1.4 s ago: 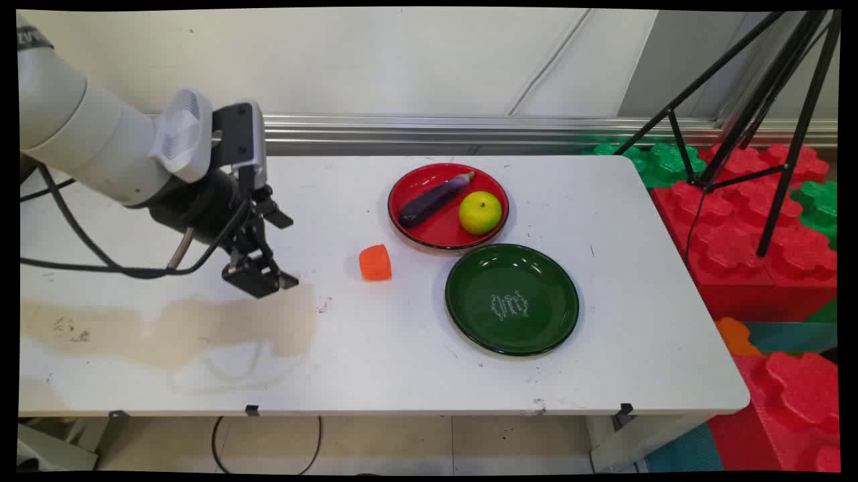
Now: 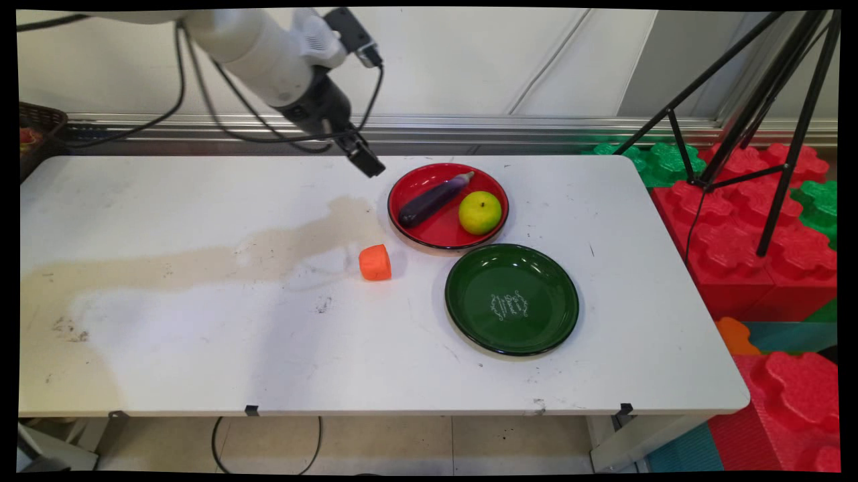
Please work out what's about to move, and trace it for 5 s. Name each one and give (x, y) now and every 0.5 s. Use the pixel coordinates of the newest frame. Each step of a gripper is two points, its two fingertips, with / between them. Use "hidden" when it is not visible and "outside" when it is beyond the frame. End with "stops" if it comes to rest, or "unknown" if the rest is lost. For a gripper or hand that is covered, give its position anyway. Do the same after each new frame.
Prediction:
purple eggplant: (434, 199) (434, 199) (434, 199) (434, 199) (434, 198) (433, 191) (432, 175) (428, 163) (418, 173) (399, 208) (374, 255)
black robot gripper: (377, 174)/(370, 159) (412, 182)/(404, 167) (433, 196)/(423, 179) (441, 207)/(430, 188) (442, 206)/(432, 190) (440, 196)/(432, 183) (437, 179)/(429, 167) (425, 168)/(418, 155) (405, 179)/(400, 165) (373, 220)/(371, 201) (342, 267)/(344, 245)

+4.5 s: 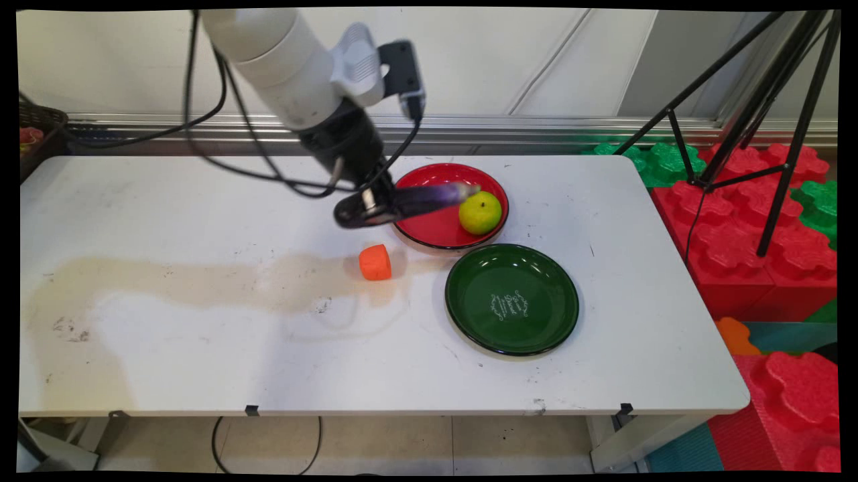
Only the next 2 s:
purple eggplant: (401, 205) (376, 253) (357, 284) (350, 307) (352, 317)
black robot gripper: (375, 217)/(373, 198) (344, 265)/(345, 243) (328, 297)/(332, 274) (324, 319)/(330, 295) (327, 330)/(334, 304)

